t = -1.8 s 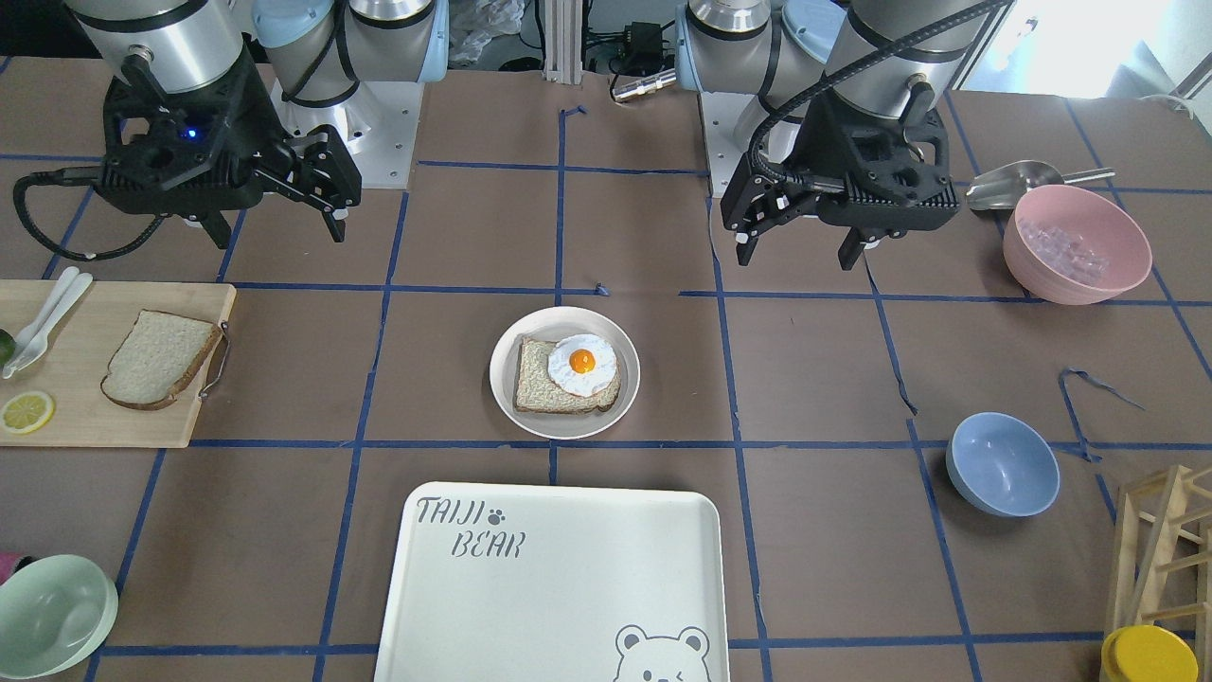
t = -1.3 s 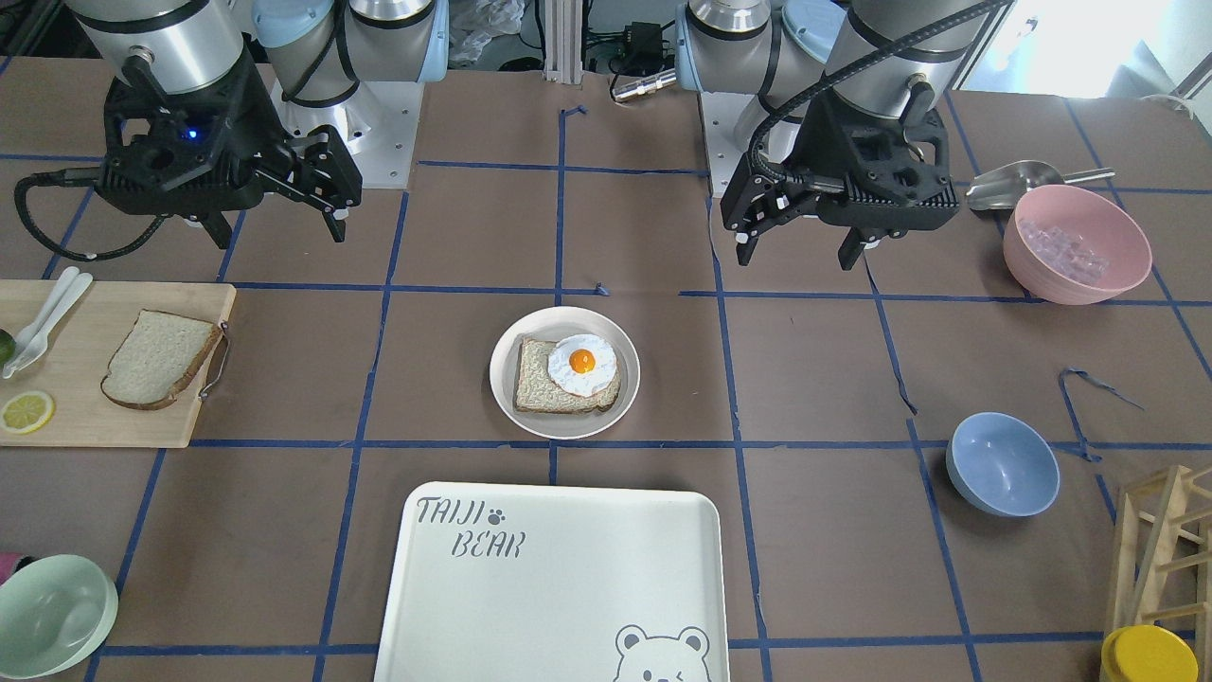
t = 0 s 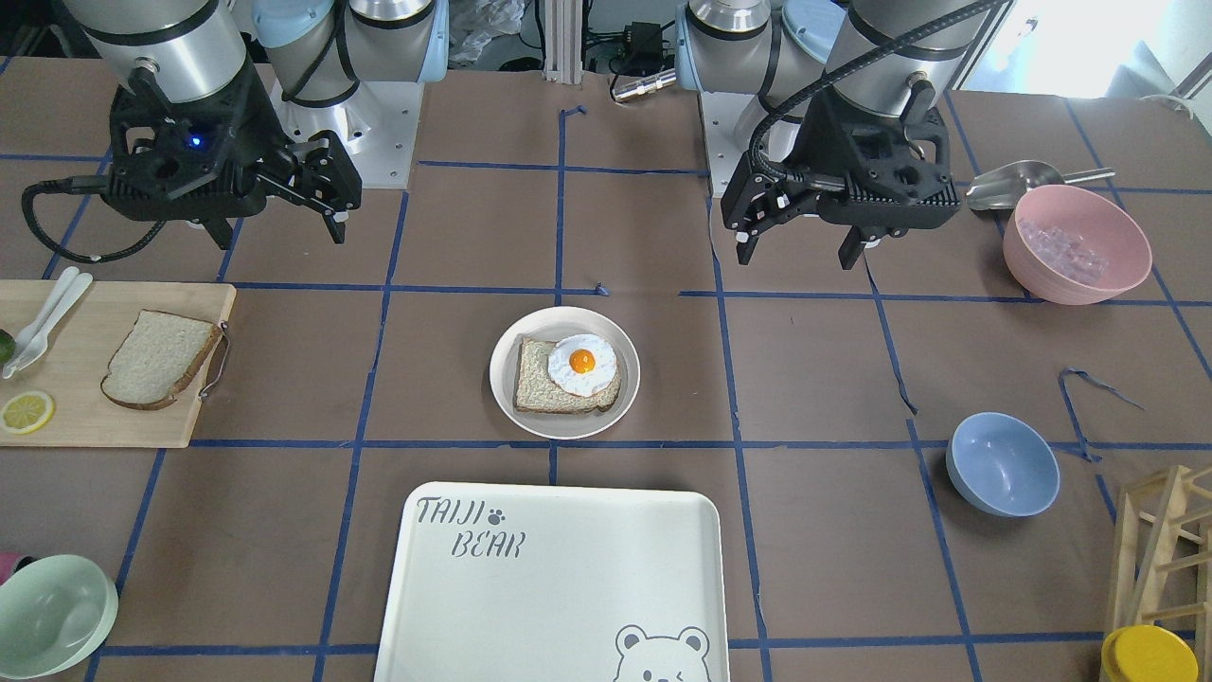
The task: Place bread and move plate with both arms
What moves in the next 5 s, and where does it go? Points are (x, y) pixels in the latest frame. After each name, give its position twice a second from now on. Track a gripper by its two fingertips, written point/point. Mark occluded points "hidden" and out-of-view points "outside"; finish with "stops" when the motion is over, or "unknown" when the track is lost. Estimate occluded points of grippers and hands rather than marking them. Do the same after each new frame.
robot's right gripper: (337, 236)/(234, 241) (336, 236)/(234, 240) (336, 236)/(235, 241) (338, 238)/(236, 243) (324, 258)/(227, 261) (251, 306)/(165, 295) (246, 319)/(173, 306) (239, 328)/(170, 315) (235, 338)/(168, 327) (230, 338)/(173, 329) (228, 338)/(178, 330)

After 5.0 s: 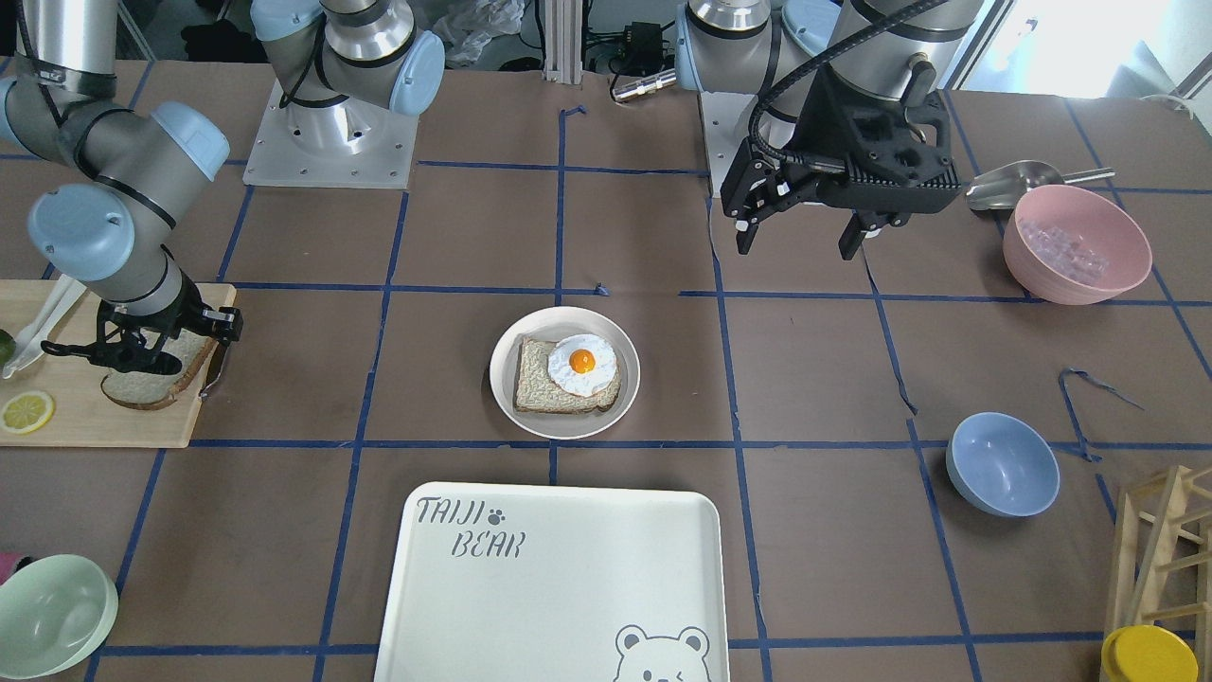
plain bread slice: (159, 358) (159, 358) (157, 360) (153, 363) (154, 367) (204, 382) (315, 373) (454, 352) (516, 343) (545, 345) (541, 347)
robot's right gripper: (228, 338)/(178, 330) (220, 336)/(190, 332) (209, 333)/(198, 332) (203, 335)/(195, 334) (199, 332)/(190, 331) (214, 333)/(207, 332) (321, 328)/(314, 327) (466, 301)/(460, 301) (538, 293)/(532, 292) (563, 299)/(558, 297) (559, 307)/(554, 305)

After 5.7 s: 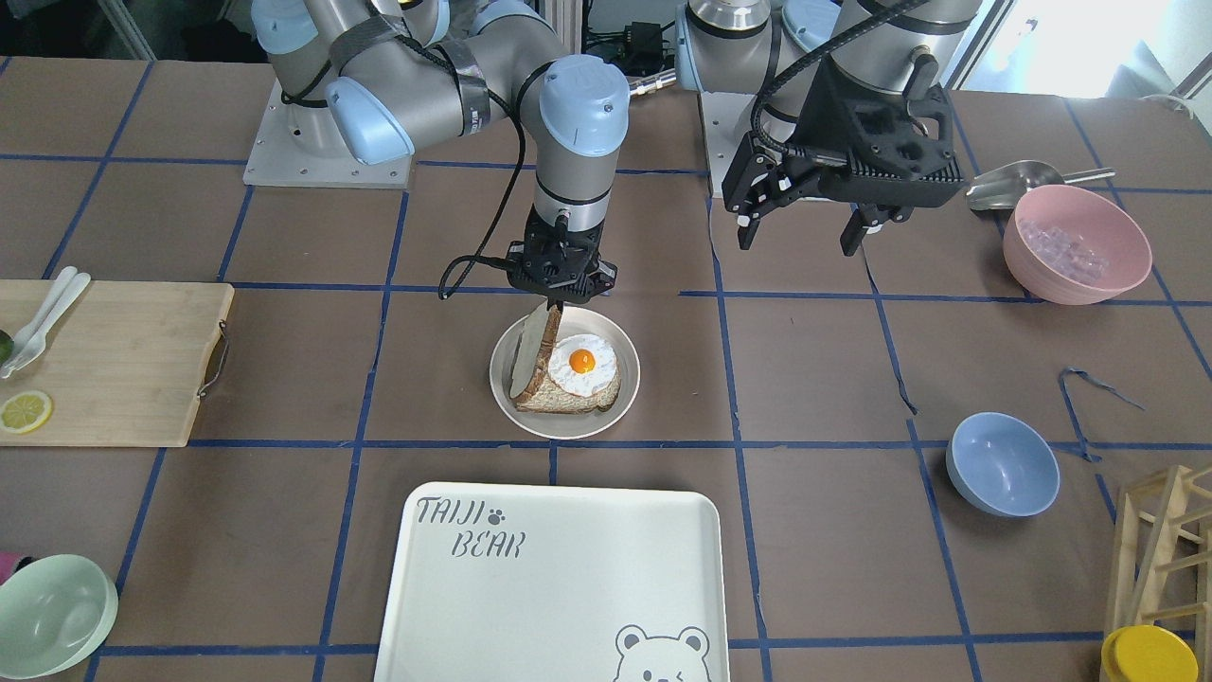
plain bread slice: (536, 350) (547, 354) (558, 358) (564, 360) (564, 360) (564, 360) (564, 360) (565, 361) (566, 362) (569, 370) (573, 416)
round white plate: (564, 373) (564, 373) (564, 373) (564, 373) (564, 373) (564, 373) (564, 373) (565, 374) (566, 375) (569, 384) (572, 431)
bread slice with fried egg: (566, 375) (566, 375) (566, 375) (566, 375) (566, 375) (566, 375) (566, 375) (567, 377) (568, 378) (571, 388) (574, 435)
robot's left gripper: (840, 249)/(746, 244) (840, 249)/(746, 244) (840, 250)/(747, 245) (838, 251)/(745, 246) (821, 274)/(732, 270) (764, 308)/(690, 304) (701, 356)/(641, 351) (666, 361)/(617, 359) (640, 362)/(629, 361) (637, 365)/(635, 365) (652, 397)/(651, 397)
robot's right gripper: (556, 306)/(551, 305) (570, 305)/(564, 303) (587, 309)/(542, 295) (586, 312)/(518, 294) (488, 313)/(400, 309) (359, 249)/(250, 261) (340, 225)/(232, 238) (343, 232)/(238, 245) stops

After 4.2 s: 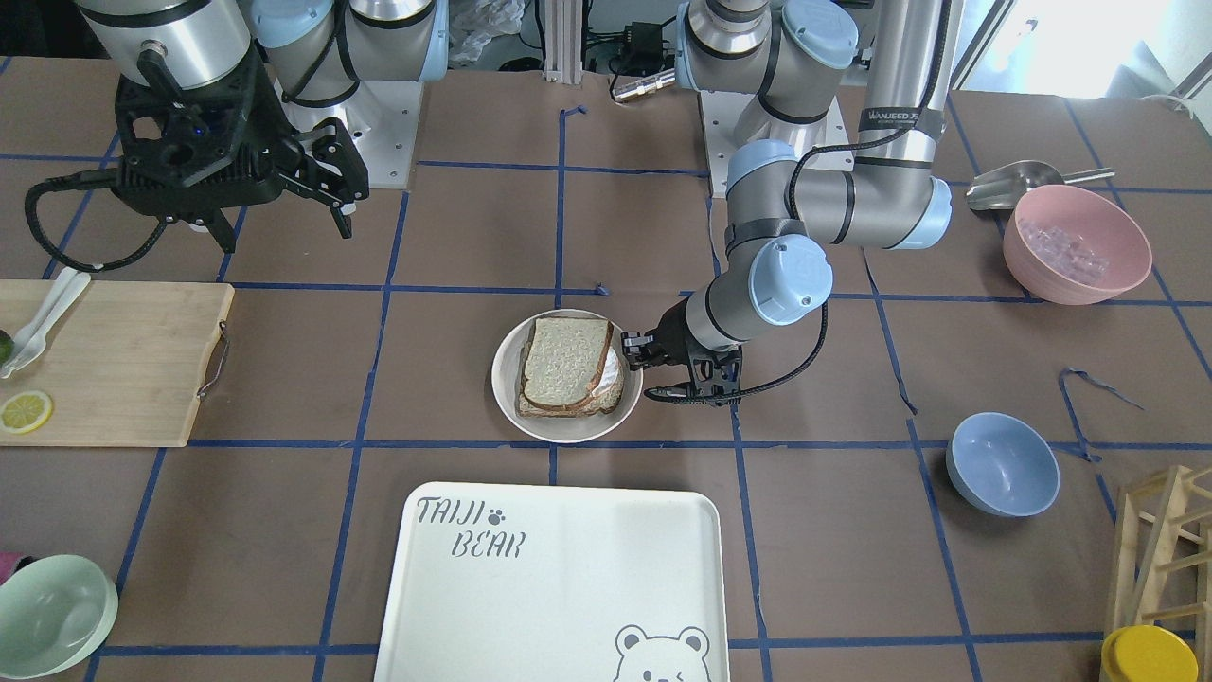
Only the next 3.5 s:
plain bread slice: (566, 362) (571, 375) (575, 447) (578, 526) (579, 578) stops
round white plate: (566, 375) (571, 390) (572, 462) (572, 542) (572, 594) stops
bread slice with fried egg: (568, 379) (573, 394) (574, 467) (575, 547) (576, 600) stops
robot's left gripper: (636, 363)/(634, 363) (639, 372)/(637, 371) (663, 435)/(661, 435) (670, 539)/(668, 540) (646, 556)/(644, 556) (661, 553)/(639, 559) (714, 461)/(650, 474) (786, 290)/(706, 295)

